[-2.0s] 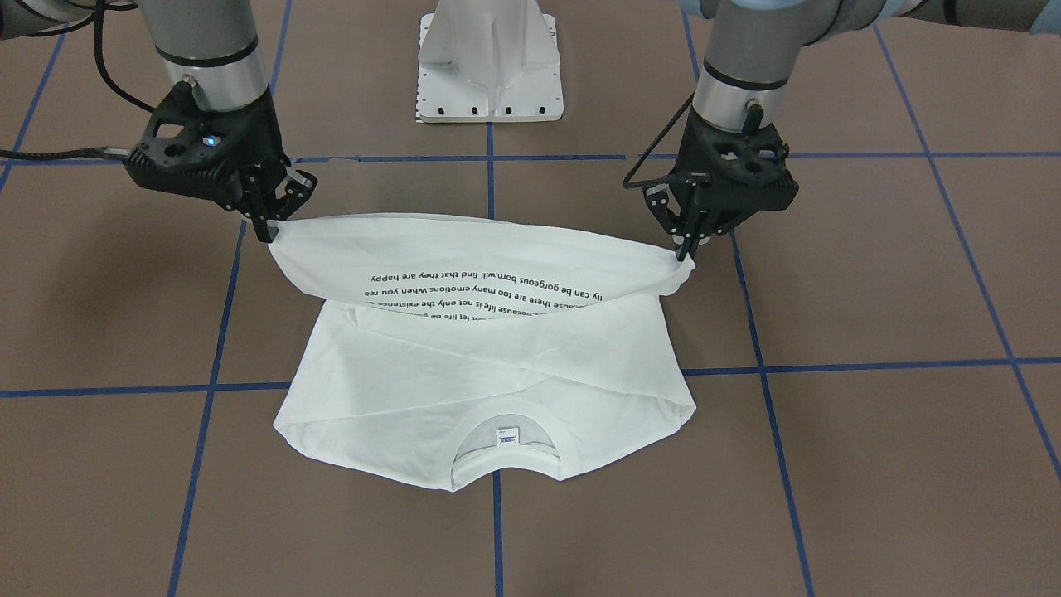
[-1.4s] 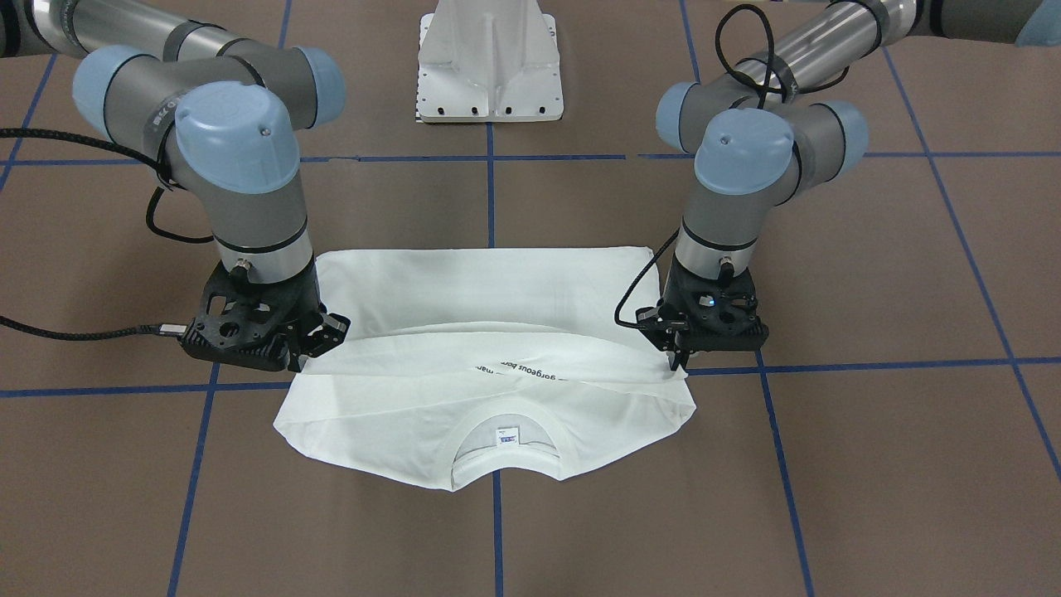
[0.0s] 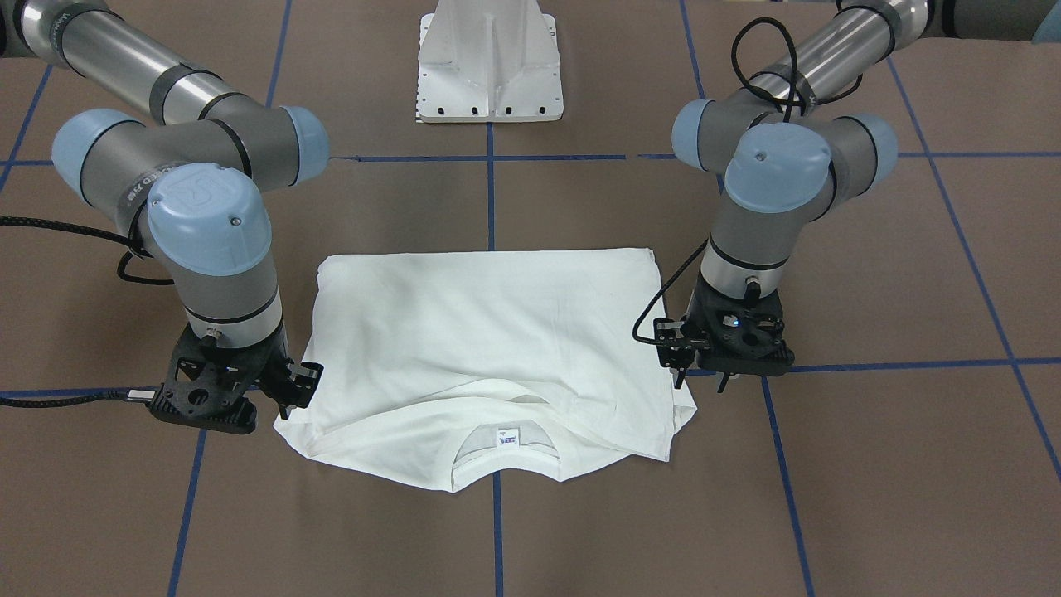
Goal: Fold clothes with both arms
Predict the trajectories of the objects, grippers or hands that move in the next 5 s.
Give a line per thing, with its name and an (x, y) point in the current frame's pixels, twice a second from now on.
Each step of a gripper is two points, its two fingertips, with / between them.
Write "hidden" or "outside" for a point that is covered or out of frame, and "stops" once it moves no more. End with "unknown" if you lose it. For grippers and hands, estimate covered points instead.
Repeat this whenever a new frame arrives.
white T-shirt: (491, 362) (491, 362) (491, 362) (491, 361) (493, 358) (495, 356) (540, 357) (616, 367) (650, 400) (669, 416) (671, 416)
robot's left gripper: (711, 388)/(680, 384) (726, 347)/(663, 336) (683, 297)/(630, 288) (672, 282)/(621, 273) (651, 273)/(617, 266) (632, 262)/(629, 262) (678, 258)/(676, 257) (796, 346)/(793, 345) (848, 470)/(845, 469) (866, 463)/(817, 450) (879, 438)/(807, 418)
robot's right gripper: (284, 411)/(244, 404) (309, 409)/(232, 402) (315, 407)/(238, 401) (315, 406)/(239, 400) (315, 405)/(239, 399) (315, 405)/(239, 399) (318, 403)/(243, 397) (329, 396)/(254, 391) (352, 382)/(279, 378) (428, 389)/(360, 385) (531, 409)/(467, 408)

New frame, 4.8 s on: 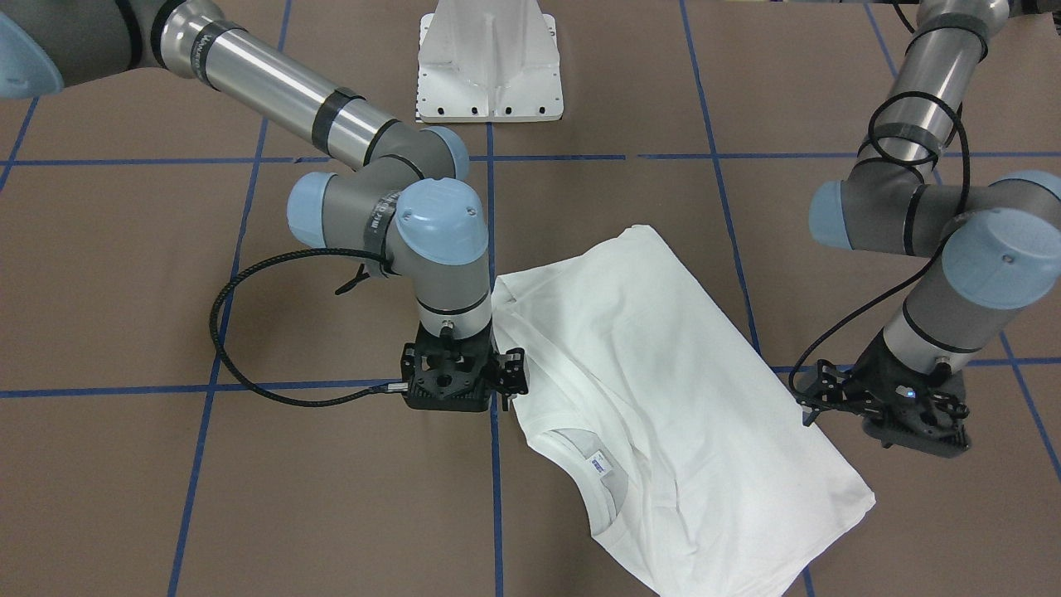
white T-shirt: (671, 416) (671, 416) (671, 416) (671, 416) (671, 416) (670, 417) (651, 423) (615, 421) (562, 408) (539, 388) (521, 371)
robot's left gripper: (876, 443)/(809, 424) (878, 436)/(806, 417) (881, 428)/(809, 408) (880, 425)/(809, 406) (880, 425)/(809, 406) (880, 425)/(808, 406) (880, 425)/(809, 406) (879, 425)/(807, 405) (880, 422)/(808, 403) stops
robot's right gripper: (497, 404)/(431, 401) (558, 409)/(497, 410) (554, 411)/(513, 413) (548, 410)/(515, 413) (544, 410)/(512, 414) (533, 413)/(522, 414) (518, 426)/(516, 426) (452, 406)/(450, 406) (422, 311)/(420, 311) (417, 269)/(412, 269) (451, 291)/(406, 295)

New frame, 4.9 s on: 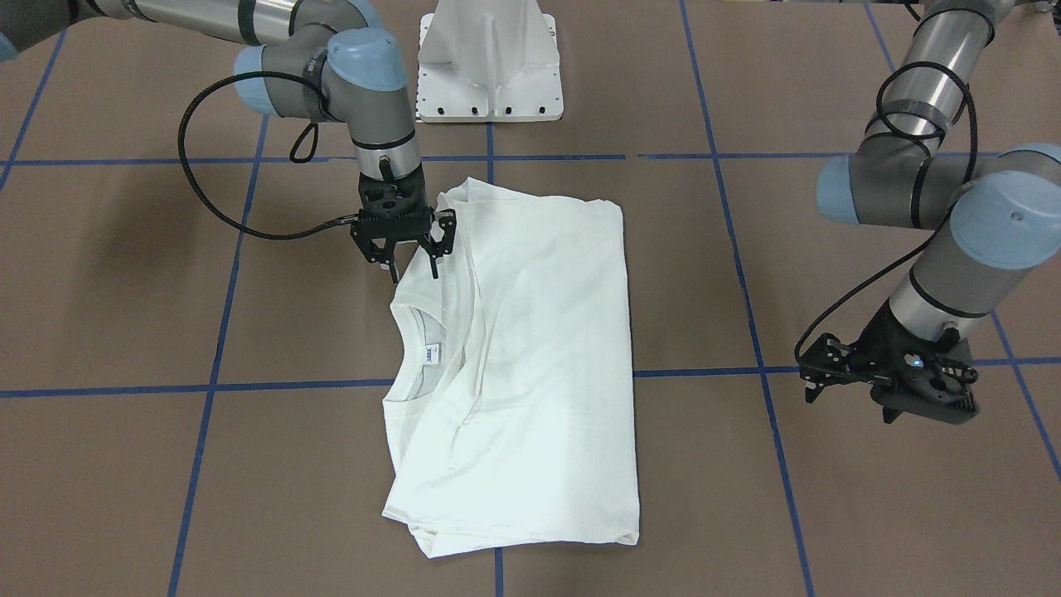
robot's left gripper: (881, 417)/(810, 398) (880, 415)/(809, 395) (878, 413)/(807, 393) (877, 412)/(806, 392) (877, 412)/(806, 392) (876, 412)/(806, 392) (876, 412)/(806, 392) (872, 408)/(801, 388) (825, 360)/(760, 343) (742, 290)/(683, 274) (714, 273)/(657, 258)
robot's right gripper: (441, 283)/(401, 287) (501, 341)/(439, 341) (508, 355)/(451, 352) (494, 345)/(451, 342) (473, 344)/(454, 342) (440, 341)/(439, 341) (408, 341)/(396, 341) (450, 316)/(393, 321) (450, 254)/(389, 258) (451, 208)/(392, 215) (464, 190)/(406, 200)

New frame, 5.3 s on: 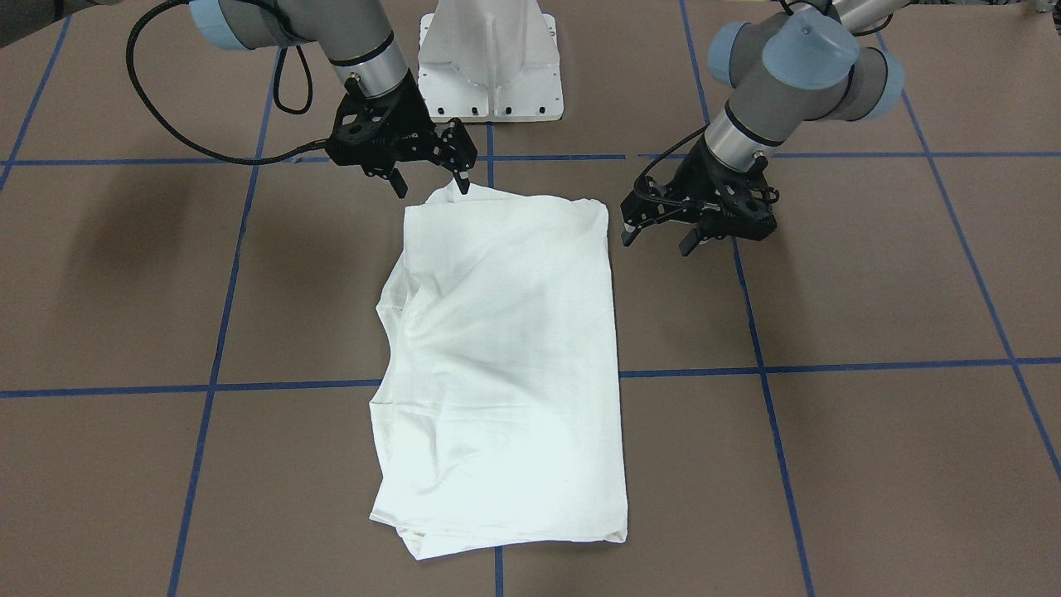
robot's left gripper: (681, 254)/(627, 244) (650, 230)/(602, 222) (633, 221)/(587, 213) (617, 222)/(582, 216) (608, 219)/(578, 213) (598, 217)/(578, 213) (587, 214)/(586, 214) stops
robot's right gripper: (464, 191)/(407, 196) (459, 192)/(404, 195) (455, 193)/(400, 197) (454, 194)/(399, 197) (453, 194)/(399, 197) (450, 196)/(396, 198) (442, 200)/(393, 189) (440, 197)/(406, 173) (450, 212)/(422, 187) stops

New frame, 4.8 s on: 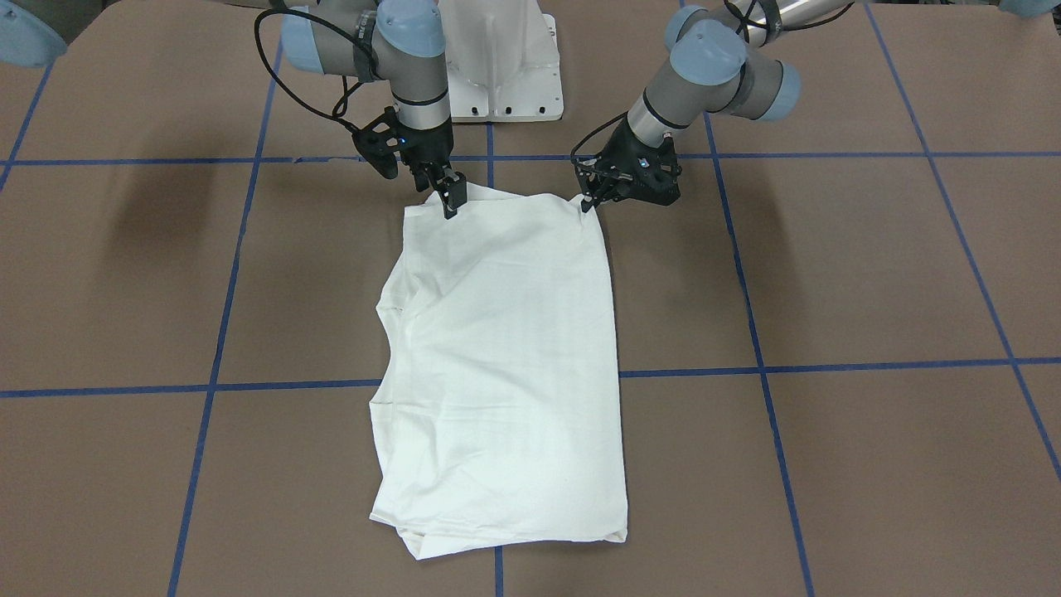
white T-shirt: (501, 371) (499, 368) (497, 364) (495, 349) (493, 304) (492, 258) (494, 252) (499, 281) (504, 307) stops
robot's left gripper: (585, 210)/(584, 210) (585, 210)/(584, 210) (585, 210)/(584, 210) (580, 192)/(579, 192) (576, 104)/(575, 103) (579, 82)/(578, 81) (589, 164)/(588, 164) (607, 257)/(606, 257) (608, 331)/(607, 331) (648, 344)/(613, 340) (721, 343)/(659, 326)
robot's right gripper: (450, 216)/(424, 192) (447, 214)/(429, 197) (441, 205)/(440, 204) (430, 181)/(429, 180) (411, 101)/(410, 100) (389, 95)/(387, 94) (398, 176)/(396, 175) (423, 280)/(421, 279) (436, 334)/(434, 333) (447, 347)/(422, 337) (503, 324)/(444, 308)

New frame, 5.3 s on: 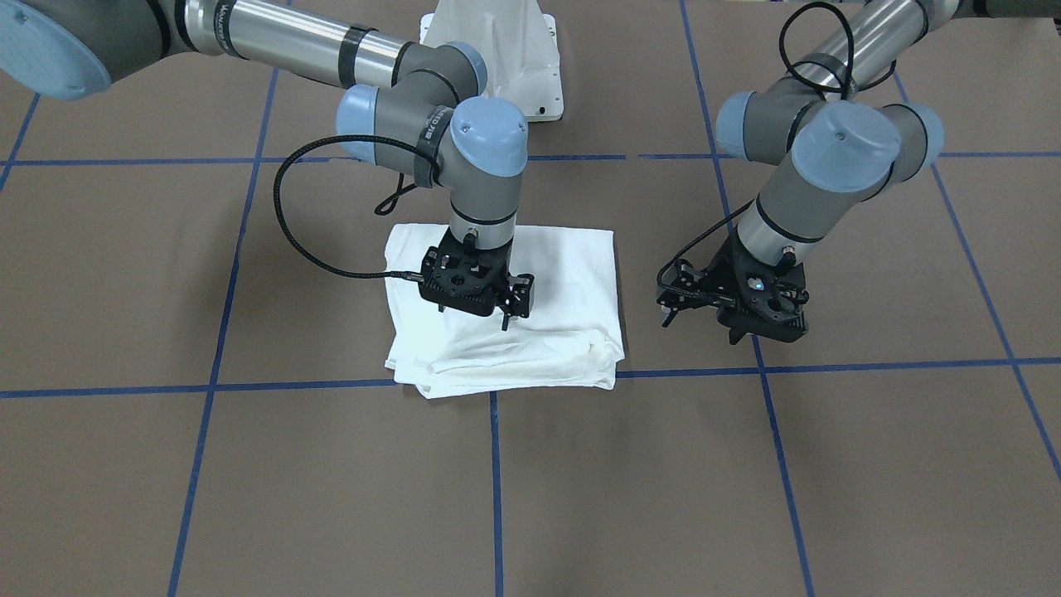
robot's left gripper: (728, 339)/(665, 323) (729, 335)/(667, 318) (730, 330)/(668, 313) (715, 325)/(654, 310) (656, 320)/(598, 314) (646, 340)/(589, 340) (647, 359)/(588, 361) (665, 383)/(605, 387) (712, 378)/(645, 375) (839, 336)/(762, 319) (1013, 311)/(925, 284)
robot's right gripper: (503, 326)/(445, 309) (494, 341)/(437, 326) (452, 384)/(393, 369) (414, 415)/(347, 405) (395, 410)/(322, 404) (389, 406)/(317, 401) (388, 406)/(315, 401) (386, 407)/(314, 401) (337, 406)/(261, 407) (191, 387)/(101, 402) (43, 344)/outside

